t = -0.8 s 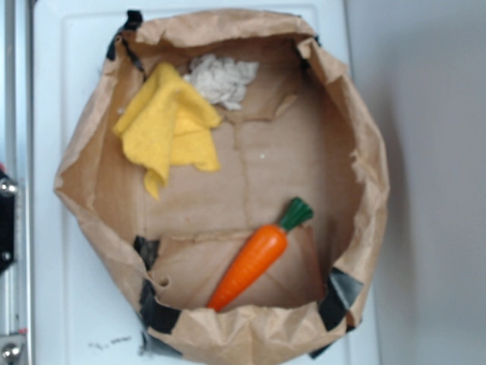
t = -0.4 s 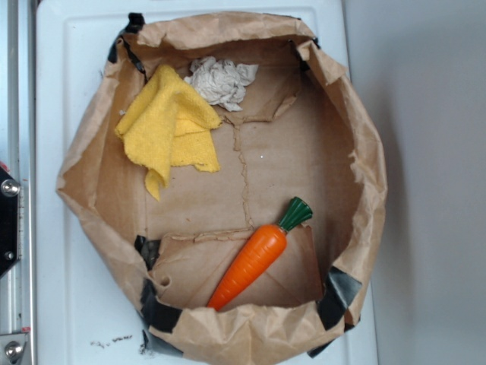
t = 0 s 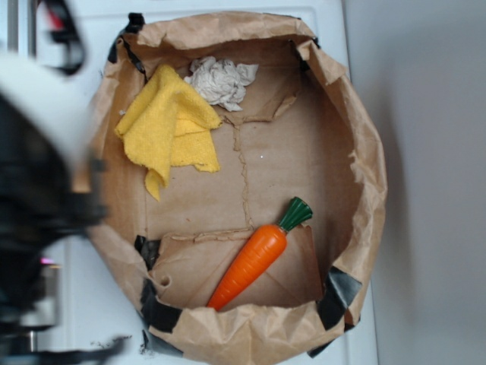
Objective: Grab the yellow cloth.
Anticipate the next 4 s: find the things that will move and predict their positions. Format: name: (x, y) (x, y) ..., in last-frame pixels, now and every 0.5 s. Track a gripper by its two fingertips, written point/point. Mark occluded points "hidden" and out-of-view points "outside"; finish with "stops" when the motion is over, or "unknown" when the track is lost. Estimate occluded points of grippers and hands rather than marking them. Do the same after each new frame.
yellow cloth: (167, 126) (167, 126) (167, 126) (167, 126) (167, 126) (170, 126) (182, 126) (191, 131) (201, 135)
crumpled white paper: (221, 81) hidden hidden hidden (222, 81) (226, 80) (235, 80) hidden hidden
robot gripper: outside outside (220, 78)/(217, 167) (193, 83)/(189, 173) (169, 86)/(165, 179) (177, 90)/(173, 169) (189, 116)/(185, 137) (199, 118)/(196, 136) (210, 120)/(208, 136)

